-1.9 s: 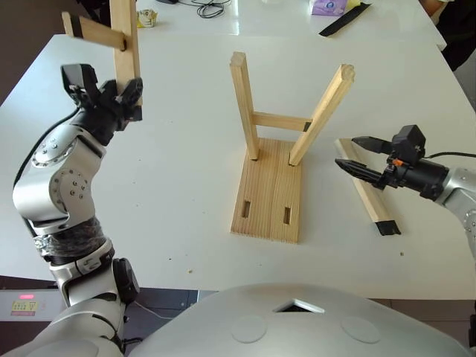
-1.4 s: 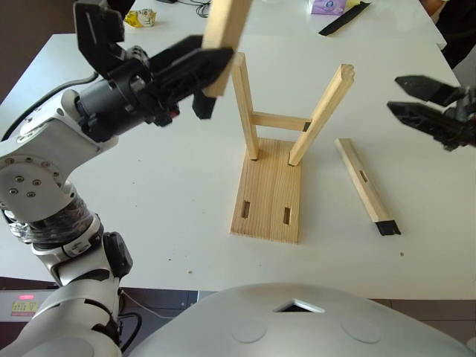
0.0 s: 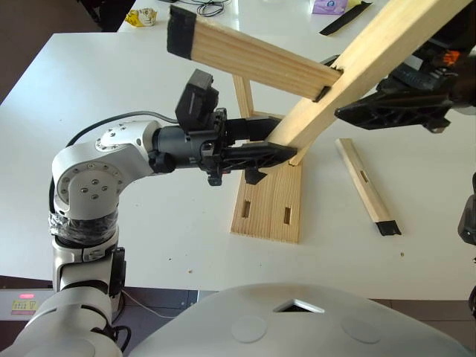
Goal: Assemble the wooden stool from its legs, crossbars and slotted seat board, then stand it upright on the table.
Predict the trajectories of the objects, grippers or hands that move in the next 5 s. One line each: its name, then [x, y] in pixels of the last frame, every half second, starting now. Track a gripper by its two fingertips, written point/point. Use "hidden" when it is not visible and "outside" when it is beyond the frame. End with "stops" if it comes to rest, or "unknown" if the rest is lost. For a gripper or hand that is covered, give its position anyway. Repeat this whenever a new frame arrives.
wooden leg with crossbar: [338, 71] [338, 75] [338, 79] [342, 73] [358, 80] [350, 145] [329, 176] [319, 190] [318, 195] [316, 188] [313, 178]
slotted seat board with two legs: [277, 155] [277, 155] [277, 155] [277, 155] [277, 155] [277, 155] [277, 155] [277, 155] [273, 152] [270, 147] [269, 141]
left gripper: [286, 124]/[297, 152] [285, 128]/[295, 158] [284, 132]/[293, 164] [279, 142]/[287, 177] [251, 170]/[259, 206] [231, 188]/[241, 225] [234, 201]/[245, 241] [230, 197]/[240, 238] [228, 195]/[239, 236] [214, 191]/[225, 226] [196, 187]/[207, 214]
right gripper: [320, 64]/[335, 113] [320, 73]/[330, 117] [321, 82]/[325, 120] [326, 80]/[326, 112] [338, 84]/[340, 111] [328, 147]/[327, 172] [313, 174]/[313, 199] [307, 187]/[307, 211] [304, 190]/[304, 215] [302, 183]/[302, 208] [301, 175]/[300, 199]

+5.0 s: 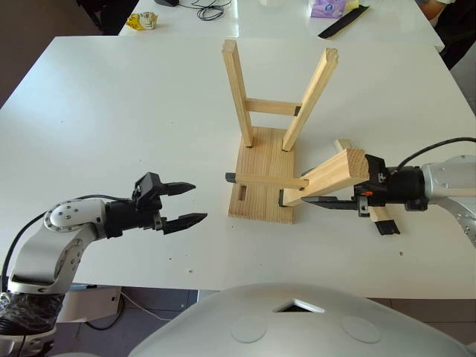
wooden leg with crossbar: [313, 178] [313, 166] [315, 158] [310, 158] [309, 161] [305, 171] [300, 182] [301, 184] [294, 184] stops
slotted seat board with two legs: [269, 141] [269, 135] [270, 132] [270, 132] [270, 133] [263, 141] [254, 151] [255, 155] [251, 153] stops
left gripper: [196, 187]/[207, 214] [204, 183]/[215, 212] [205, 181]/[216, 209] [209, 180]/[219, 209] [213, 177]/[221, 207] [214, 177]/[222, 207] [216, 176]/[222, 207] [218, 176]/[225, 207] [214, 168]/[221, 199] [200, 167]/[213, 193] [192, 155]/[212, 177]
right gripper: [301, 175]/[300, 199] [303, 164]/[301, 186] [305, 158]/[303, 179] [302, 158]/[301, 179] [300, 162]/[300, 182] [296, 171]/[296, 191] [290, 181]/[292, 202] [292, 184]/[295, 205] [288, 187]/[290, 208] [342, 144]/[333, 171] [368, 162]/[353, 184]

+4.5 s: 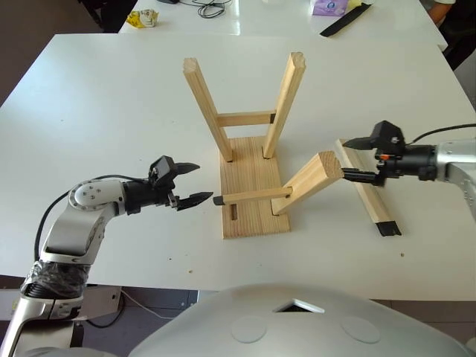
single slotted wooden leg: [366, 185] [366, 185] [366, 185] [366, 185] [354, 182] [348, 179] [345, 176] [343, 175] [343, 174] [342, 174] [348, 133]
left gripper: [200, 167]/[213, 193] [192, 155]/[212, 177] [187, 147]/[211, 166] [189, 143]/[212, 161] [192, 139]/[213, 160] [196, 141]/[215, 163] [199, 131]/[218, 154] [198, 148]/[214, 171] [195, 146]/[213, 167] [192, 138]/[212, 157] [199, 102]/[223, 123]
right gripper: [342, 144]/[333, 171] [368, 162]/[353, 184] [382, 177]/[363, 196] [380, 191]/[359, 205] [372, 188]/[352, 199] [366, 184]/[347, 194] [362, 181]/[344, 190] [360, 179]/[342, 189] [359, 179]/[342, 188] [359, 179]/[341, 188] [362, 136]/[345, 149]

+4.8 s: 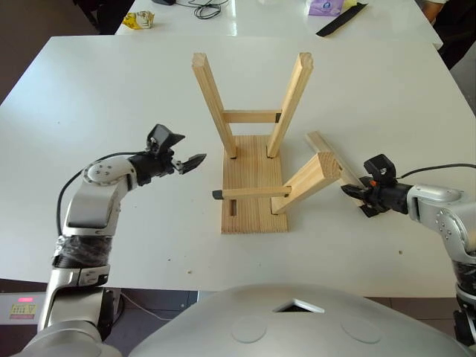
single slotted wooden leg: [342, 173] [356, 86] [363, 12] [328, 21] [293, 29] [271, 37] [261, 44] [256, 48] [255, 51] [211, 47] [128, 38]
left gripper: [185, 136]/[207, 154] [214, 63]/[241, 88] [243, 0]/[272, 33] [266, 3]/[290, 42] [290, 6]/[307, 52] [302, 16]/[314, 60] [304, 31]/[311, 68] [303, 41]/[309, 73] [301, 48]/[307, 77] [246, 38]/[255, 64] [145, 13]/[160, 35]
right gripper: [358, 178]/[341, 187] [366, 88]/[349, 105] [369, 12]/[354, 38] [345, 36]/[335, 66] [322, 60]/[316, 94] [310, 74]/[307, 110] [310, 79]/[309, 115] [308, 83]/[310, 120] [306, 86]/[310, 126] [328, 108]/[329, 145] [373, 146]/[364, 174]

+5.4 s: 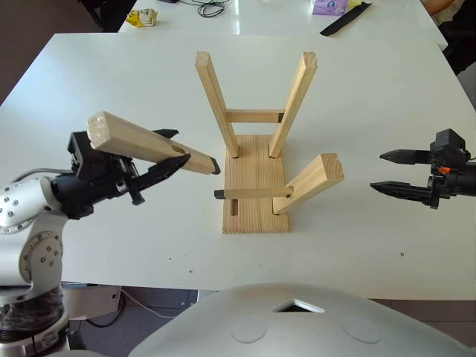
wooden leg with crossbar: [296, 186] [300, 187] [307, 188] [308, 187] [309, 176] [309, 175] [309, 175] [310, 175] [313, 171] stops
slotted seat board with two legs: [255, 150] [256, 151] [255, 155] [256, 155] [255, 148] [257, 147] [259, 146] [262, 145] [264, 142] stops
single slotted wooden leg: [149, 146] [175, 181] [176, 199] [186, 222] [193, 213] [196, 202] [200, 192] [203, 185] [208, 183] [209, 180] [210, 176]
left gripper: [178, 132]/[190, 155] [205, 163]/[214, 189] [202, 181]/[210, 205] [213, 202]/[222, 228] [217, 193]/[225, 218] [221, 186]/[227, 211] [225, 179]/[229, 204] [228, 175]/[231, 199] [231, 172]/[236, 197] [233, 171]/[237, 195] [234, 168]/[237, 192]
right gripper: [379, 156]/[370, 184] [384, 155]/[376, 184] [379, 154]/[373, 184] [378, 156]/[371, 186] [374, 157]/[368, 188] [364, 160]/[358, 193] [354, 163]/[348, 198] [344, 161]/[338, 199] [339, 150]/[333, 188] [339, 149]/[333, 192] [323, 155]/[323, 198]

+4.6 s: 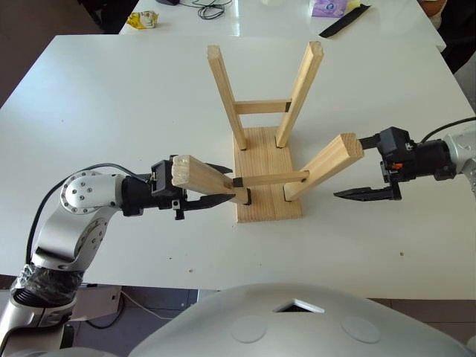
wooden leg with crossbar: [313, 169] [314, 168] [314, 167] [314, 166] [314, 161] [315, 159] [319, 156] [323, 152] [327, 149] [332, 147] [335, 147]
slotted seat board with two legs: [266, 141] [267, 140] [268, 139] [269, 138] [270, 134] [271, 132] [274, 130] [277, 128] [281, 126] [285, 125] [287, 124]
single slotted wooden leg: [209, 180] [210, 174] [211, 170] [212, 168] [214, 162] [218, 155] [222, 154] [227, 153] [232, 152] [237, 152] [240, 151]
left gripper: [233, 171]/[237, 195] [234, 167]/[237, 191] [234, 164]/[237, 188] [234, 162]/[237, 185] [236, 156]/[238, 179] [239, 151]/[239, 173] [243, 149]/[244, 171] [247, 148]/[249, 169] [251, 146]/[254, 168] [256, 146]/[260, 167] [259, 145]/[263, 167]
right gripper: [339, 150]/[333, 194] [319, 156]/[321, 199] [307, 159]/[312, 199] [306, 155]/[309, 193] [305, 150]/[306, 187] [305, 152]/[306, 191] [325, 134]/[326, 173] [346, 116]/[346, 155] [330, 82]/[330, 125] [261, 25]/[257, 78] [263, 106]/[263, 136]

